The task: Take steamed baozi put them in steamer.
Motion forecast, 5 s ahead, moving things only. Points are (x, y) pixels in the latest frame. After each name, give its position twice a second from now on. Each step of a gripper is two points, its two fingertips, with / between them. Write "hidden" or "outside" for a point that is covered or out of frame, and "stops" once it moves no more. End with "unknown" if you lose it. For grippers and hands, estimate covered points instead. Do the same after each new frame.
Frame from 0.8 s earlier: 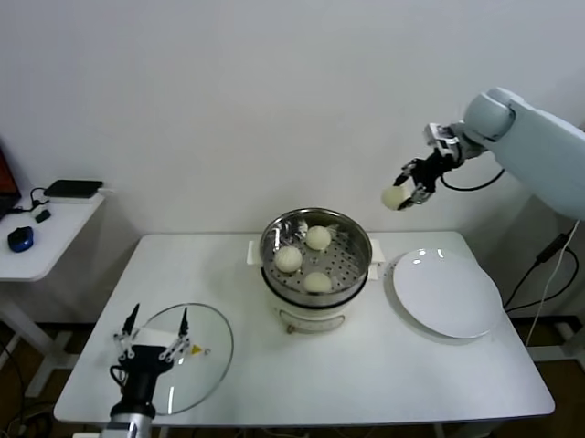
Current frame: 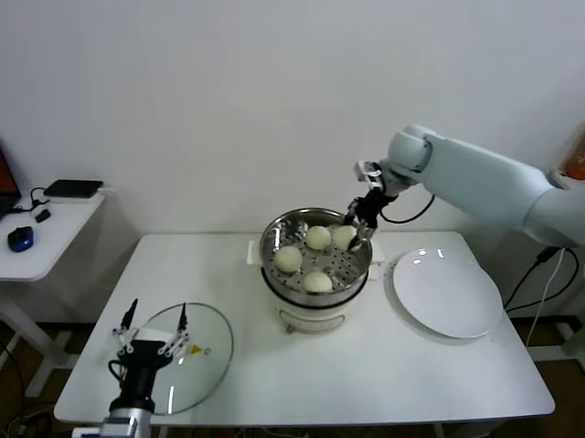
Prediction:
white steamed baozi: (346, 237) (344, 252) (345, 257) stops
robot's right gripper: (347, 224)/(352, 244) (341, 243)/(346, 262) (345, 246)/(351, 266) (345, 242)/(352, 268) (341, 232)/(348, 259) (342, 206)/(345, 236) (378, 181)/(370, 212) (407, 179)/(383, 207) (440, 223)/(405, 238) (458, 275)/(421, 282) (458, 301)/(421, 306)

